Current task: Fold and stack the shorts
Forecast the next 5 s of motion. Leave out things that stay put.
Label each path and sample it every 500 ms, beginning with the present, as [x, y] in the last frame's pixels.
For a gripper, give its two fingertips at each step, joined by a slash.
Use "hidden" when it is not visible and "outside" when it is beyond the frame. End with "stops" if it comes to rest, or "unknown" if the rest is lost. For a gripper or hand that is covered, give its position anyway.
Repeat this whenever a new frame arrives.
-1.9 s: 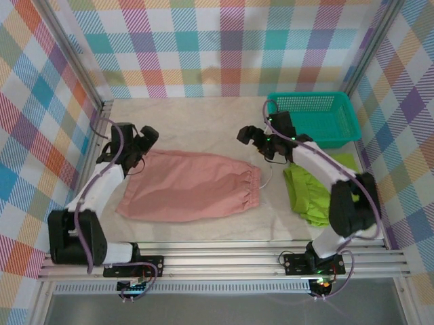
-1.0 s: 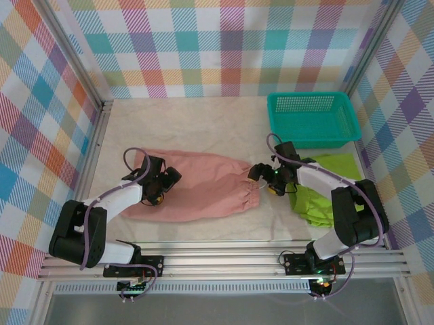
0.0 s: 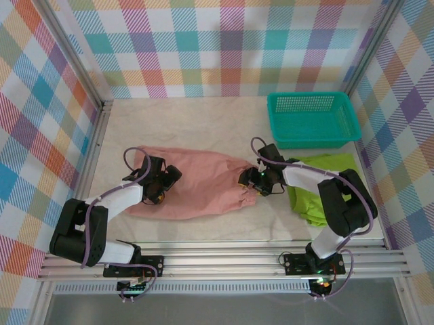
pink shorts: [188, 183] [182, 183] [198, 179] [228, 181] [240, 182] [236, 182] [228, 186] [221, 190] [217, 193] stops
robot's left gripper: [162, 193]/[177, 176] [159, 193]/[175, 177] [149, 189]/[166, 172] [147, 190]/[164, 173] [146, 190]/[163, 173] [145, 194]/[163, 177] [147, 197]/[163, 180] [148, 192]/[160, 173] [174, 199]/[189, 184] [185, 197]/[199, 184] [191, 192]/[202, 182]
robot's right gripper: [240, 184]/[252, 190] [243, 185]/[244, 186] [258, 172]/[259, 172] [282, 161]/[284, 161] [287, 144]/[289, 144] [258, 151]/[259, 150] [222, 168]/[225, 166] [189, 183]/[209, 181] [221, 168]/[240, 175] [222, 170]/[241, 177] [221, 172]/[239, 180]

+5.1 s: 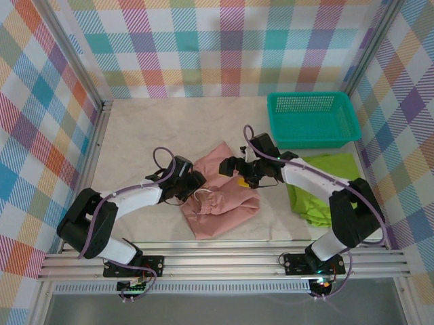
pink shorts: [218, 192] [219, 191] [220, 186] [221, 181] [218, 192] [210, 195] [208, 195] stops
robot's left gripper: [192, 191]/[203, 182] [203, 182]/[203, 182] [215, 151]/[215, 151] [230, 139]/[230, 139] [195, 183]/[196, 183] [175, 190]/[191, 176] [190, 165]/[203, 150] [190, 182]/[204, 167] [187, 167]/[200, 152] [209, 154]/[222, 139] [214, 156]/[228, 142]
robot's right gripper: [220, 173]/[237, 182] [218, 181]/[234, 192] [245, 149]/[261, 161] [264, 150]/[281, 162] [261, 155]/[278, 168] [255, 165]/[271, 176] [219, 175]/[235, 184] [226, 195]/[242, 208] [227, 195]/[243, 206] [217, 186]/[233, 196] [219, 198]/[234, 210]

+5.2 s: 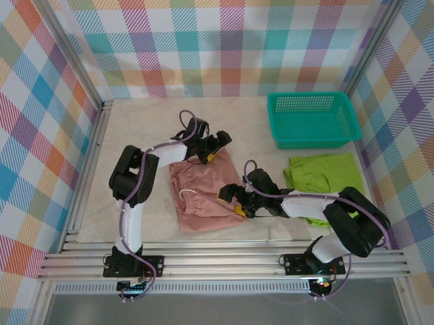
pink shorts: [206, 193] [208, 194] [208, 194] [209, 194] [208, 194] [206, 194] [210, 194] [218, 188] [230, 179] [255, 167] [310, 153]
robot's left gripper: [214, 155]/[228, 142] [183, 133]/[201, 121] [168, 201]/[186, 190] [174, 200]/[190, 189] [172, 201]/[189, 190] [173, 202]/[185, 193] [191, 194]/[194, 191] [200, 182]/[201, 181] [209, 168]/[210, 167] [249, 144]/[250, 143] [308, 128]/[309, 127]
robot's right gripper: [219, 198]/[234, 209] [219, 185]/[236, 193] [213, 173]/[232, 177] [205, 182]/[223, 189] [203, 186]/[221, 193] [199, 187]/[216, 195] [198, 187]/[214, 194] [210, 178]/[228, 185] [242, 157]/[261, 165] [267, 151]/[289, 158] [311, 130]/[339, 140]

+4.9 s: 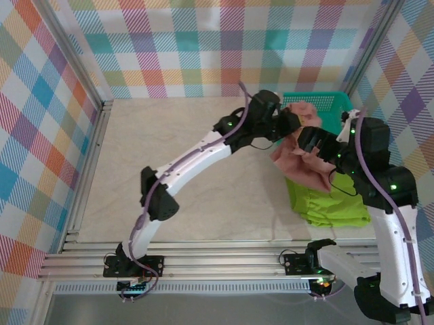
pink shorts: [304, 150] [330, 162] [338, 170] [333, 178] [329, 180] stops
lime green shorts: [328, 190] [328, 190] [328, 191] [326, 194] [323, 198] stops
robot's left gripper: [298, 125]/[300, 124] [324, 142]/[326, 141] [338, 148]/[339, 147] [300, 187]/[310, 184] [289, 168]/[309, 163] [296, 155]/[310, 153] [302, 167]/[303, 167] [292, 160]/[301, 159] [253, 139]/[277, 137] [144, 142]/[171, 137] [125, 170]/[149, 163]
robot's right gripper: [304, 133]/[332, 144] [342, 120]/[375, 132] [341, 123]/[375, 134] [311, 146]/[342, 153] [300, 167]/[327, 176] [292, 170]/[309, 186] [302, 167]/[315, 187] [304, 174]/[315, 196] [302, 162]/[312, 181] [281, 155]/[303, 162] [277, 164]/[299, 163]

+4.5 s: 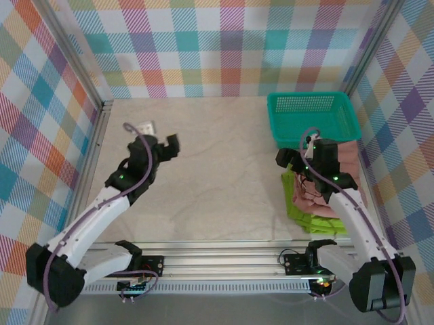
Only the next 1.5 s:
robot's left gripper: [146, 141]/[172, 136] [125, 170]/[149, 163] [133, 166]/[156, 162] [134, 164]/[157, 161]
robot's right gripper: [281, 154]/[303, 162] [277, 164]/[299, 163] [283, 157]/[304, 157] [287, 159]/[308, 159]

